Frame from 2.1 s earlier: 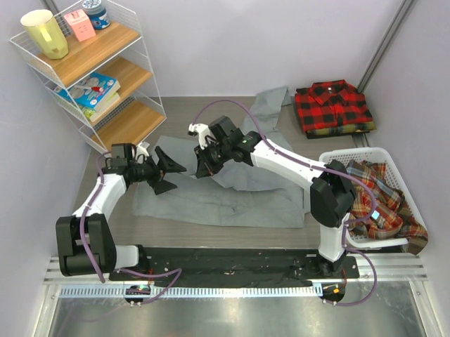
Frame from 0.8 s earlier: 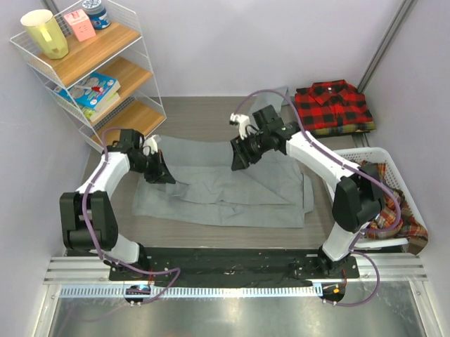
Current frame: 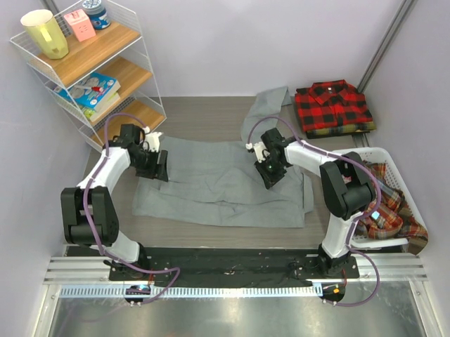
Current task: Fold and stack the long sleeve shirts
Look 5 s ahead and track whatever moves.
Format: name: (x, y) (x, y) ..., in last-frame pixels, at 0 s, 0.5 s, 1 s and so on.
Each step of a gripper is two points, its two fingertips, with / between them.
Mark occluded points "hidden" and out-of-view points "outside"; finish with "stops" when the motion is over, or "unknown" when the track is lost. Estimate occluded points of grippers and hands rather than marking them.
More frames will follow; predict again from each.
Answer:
robot's left gripper: (155, 178)/(168, 179) (155, 178)/(167, 183) (151, 195)/(160, 199) (154, 184)/(165, 192) (163, 121)/(180, 131) (163, 134)/(175, 144) (164, 142)/(171, 152) (165, 141)/(170, 150) (166, 138)/(170, 147) (169, 143)/(170, 146) (169, 142)/(169, 142)
robot's right gripper: (267, 188)/(270, 186) (269, 183)/(273, 180) (276, 206)/(279, 203) (272, 173)/(280, 166) (269, 136)/(280, 130) (267, 138)/(274, 131) (270, 140)/(273, 137) (272, 138)/(272, 138) (271, 137)/(271, 137) (271, 137)/(272, 137) (273, 128)/(273, 128)

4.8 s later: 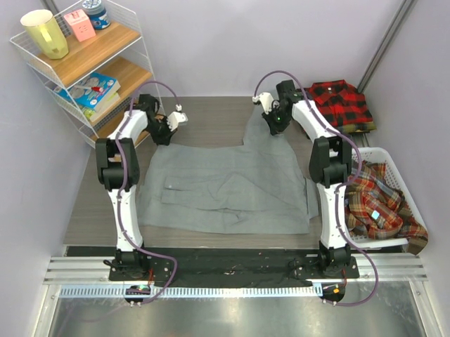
grey long sleeve shirt: (234, 184) (233, 185) (231, 191) (229, 196) (229, 197) stops
robot's left gripper: (170, 144)/(170, 144) (166, 147)/(166, 147) (162, 161)/(162, 161) (157, 171)/(157, 171) (157, 174)/(157, 174) (157, 185)/(157, 185) (156, 182)/(156, 182) (159, 179)/(160, 183) (166, 182)/(168, 186) (164, 184)/(167, 188) (168, 176)/(173, 183)
robot's right gripper: (272, 133)/(272, 133) (276, 133)/(276, 133) (276, 155)/(276, 155) (281, 165)/(281, 165) (283, 175)/(283, 175) (281, 189)/(281, 189) (282, 191)/(282, 191) (275, 198)/(279, 190) (259, 203)/(263, 197) (262, 182)/(272, 174) (288, 149)/(307, 147)

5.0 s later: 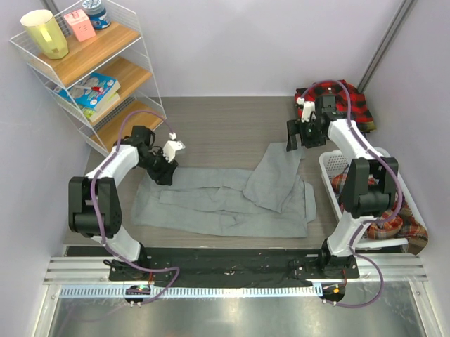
robot's left gripper: (167, 177)/(172, 183) (168, 167)/(174, 175) (167, 153)/(177, 163) (168, 178)/(180, 190) (168, 173)/(180, 185) (167, 168)/(181, 179) (162, 160)/(181, 173) (183, 166)/(194, 185) (207, 178)/(209, 202) (215, 194)/(215, 201) (206, 204)/(206, 204)
robot's right gripper: (288, 149)/(307, 147) (288, 148)/(298, 148) (254, 160)/(254, 160) (236, 227)/(236, 219) (241, 202)/(252, 191) (241, 203)/(252, 199) (239, 199)/(247, 198) (232, 190)/(232, 190) (228, 200)/(228, 200) (227, 197)/(227, 196) (240, 183)/(245, 168)

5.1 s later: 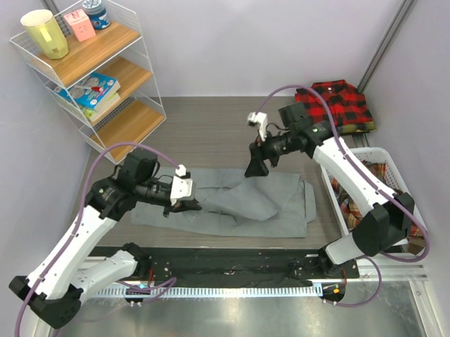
grey long sleeve shirt: (224, 201) (223, 207) (224, 206) (225, 204) (225, 202) (224, 201) (224, 201) (224, 201) (224, 201) (223, 200) (212, 181)
robot's left gripper: (203, 208)/(203, 208) (193, 245)/(193, 245) (219, 245)/(219, 245) (217, 204)/(217, 204) (194, 187)/(194, 187) (177, 187)/(177, 187) (173, 186)/(173, 186) (165, 187)/(168, 188) (156, 177)/(166, 183) (169, 192)/(175, 200) (162, 181)/(171, 190)
robot's right gripper: (245, 176)/(251, 163) (249, 189)/(252, 187) (244, 207)/(245, 206) (246, 203)/(251, 199) (261, 197)/(267, 193) (264, 195)/(270, 191) (265, 195)/(271, 191) (267, 194)/(273, 190) (270, 188)/(274, 184) (269, 209)/(273, 207) (245, 142)/(251, 136)

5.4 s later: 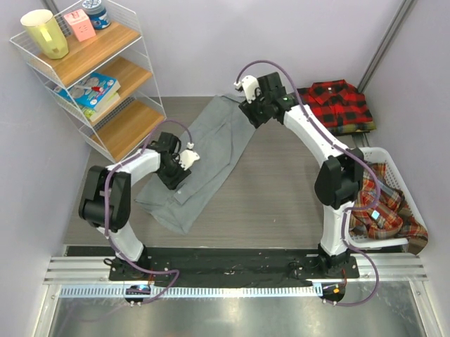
grey long sleeve shirt: (200, 162) (227, 180) (228, 180) (227, 176) (224, 166) (223, 164) (223, 163) (224, 160) (226, 165) (226, 168) (226, 158)
robot's left gripper: (169, 181)/(175, 188) (218, 201)/(222, 212) (206, 195)/(212, 211) (196, 187)/(204, 197) (191, 184)/(196, 204) (200, 219)/(195, 242) (211, 202)/(208, 224) (211, 207)/(210, 213) (213, 218)/(213, 218) (210, 227)/(210, 227) (210, 206)/(210, 206)
robot's right gripper: (252, 122)/(262, 113) (273, 124)/(282, 119) (249, 181)/(254, 178) (242, 183)/(247, 180) (250, 179)/(256, 166) (261, 231)/(257, 208) (247, 219)/(243, 194) (245, 206)/(244, 203) (248, 214)/(247, 213) (248, 221)/(248, 221) (248, 195)/(248, 194)

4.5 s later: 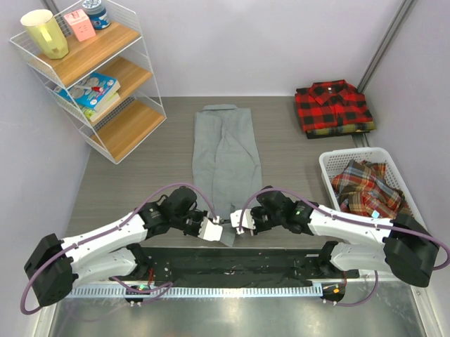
grey long sleeve shirt: (226, 168) (226, 158) (229, 151) (229, 148) (230, 146) (231, 154) (230, 173) (230, 170) (229, 170) (228, 167) (226, 159)
robot's left gripper: (210, 227)/(210, 227) (210, 201)/(210, 201) (211, 163)/(211, 164) (211, 159)/(211, 160) (213, 154)/(213, 154) (211, 173)/(211, 173) (210, 183)/(210, 183) (202, 176)/(203, 178) (188, 160)/(194, 167) (204, 182)/(210, 183) (195, 155)/(206, 159)
robot's right gripper: (248, 222)/(248, 221) (248, 191)/(248, 190) (246, 160)/(246, 160) (247, 158)/(247, 158) (246, 153)/(246, 153) (245, 173)/(245, 172) (246, 188)/(246, 188) (251, 182)/(258, 170) (264, 169)/(267, 165) (254, 192)/(256, 191) (243, 161)/(251, 158)

